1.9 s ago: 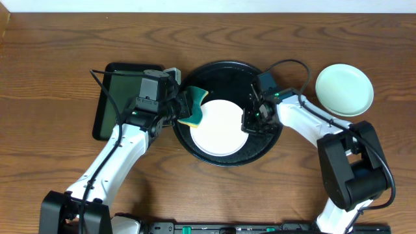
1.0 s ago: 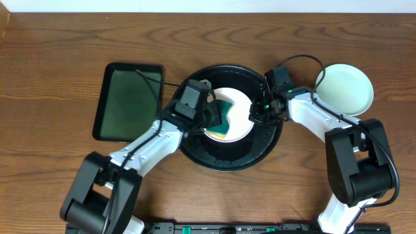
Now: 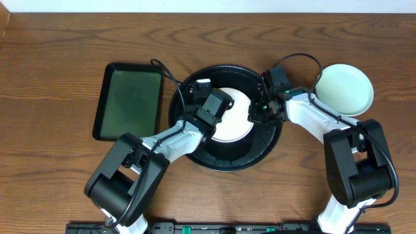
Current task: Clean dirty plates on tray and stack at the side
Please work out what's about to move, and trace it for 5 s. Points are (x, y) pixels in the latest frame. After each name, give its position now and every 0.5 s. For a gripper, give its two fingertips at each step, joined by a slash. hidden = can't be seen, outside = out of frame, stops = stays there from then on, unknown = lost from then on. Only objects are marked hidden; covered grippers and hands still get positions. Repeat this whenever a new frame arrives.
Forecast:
green and yellow sponge: (214, 109) (218, 104) (228, 114) (211, 110) (224, 113) (224, 118) (190, 111) (157, 105) (135, 106) (130, 109) (130, 109)
white plate: (227, 115) (226, 115) (226, 115) (226, 115) (226, 115) (226, 115) (231, 105) (235, 95) (238, 79) (238, 69) (243, 69)
robot's left gripper: (207, 99)/(209, 99) (223, 93)/(224, 93) (229, 106)/(230, 106) (205, 100)/(206, 100) (231, 105)/(232, 105) (221, 109)/(222, 108) (193, 88)/(195, 88) (160, 84)/(161, 84) (124, 96)/(125, 95) stops
robot's right gripper: (252, 119)/(252, 119) (252, 119)/(252, 119) (252, 119)/(252, 119) (252, 119)/(252, 119) (252, 119)/(252, 119) (252, 119)/(252, 119) (252, 119)/(252, 119) (266, 94)/(266, 94) (257, 65)/(257, 65) (241, 47)/(241, 47) (250, 60)/(250, 60)

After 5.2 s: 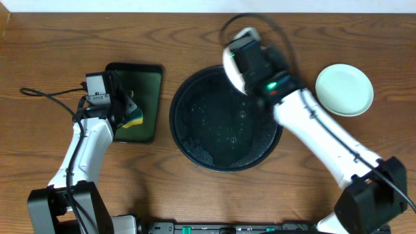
white plate: (246, 69) (313, 67) (333, 81) (344, 89) (345, 89) hidden (345, 89) stops
robot's left gripper: (125, 97)/(126, 96) (125, 97)/(126, 97) (125, 97)/(126, 97) (123, 93)/(124, 92) (120, 97)/(135, 86) (105, 93)/(125, 79) (106, 134)/(128, 119) stops
robot's right gripper: (272, 54)/(272, 54) (347, 68)/(347, 68) (377, 85)/(378, 86) (341, 79)/(358, 95) (273, 86)/(298, 95) (272, 95)/(302, 102) (266, 162)/(300, 148) (291, 188)/(324, 170) (286, 173)/(320, 156) (286, 150)/(320, 135) (291, 137)/(327, 126)

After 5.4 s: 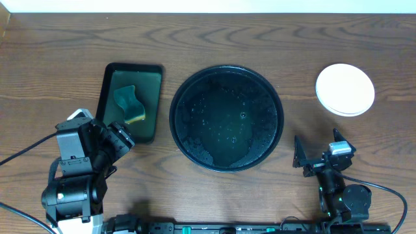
robot's left gripper: (107, 134)/(129, 119) (107, 134)/(129, 119) (107, 134)/(129, 120) (118, 146)/(143, 141) (117, 126)/(147, 131) (123, 124)/(151, 128) (120, 128)/(147, 130) stops

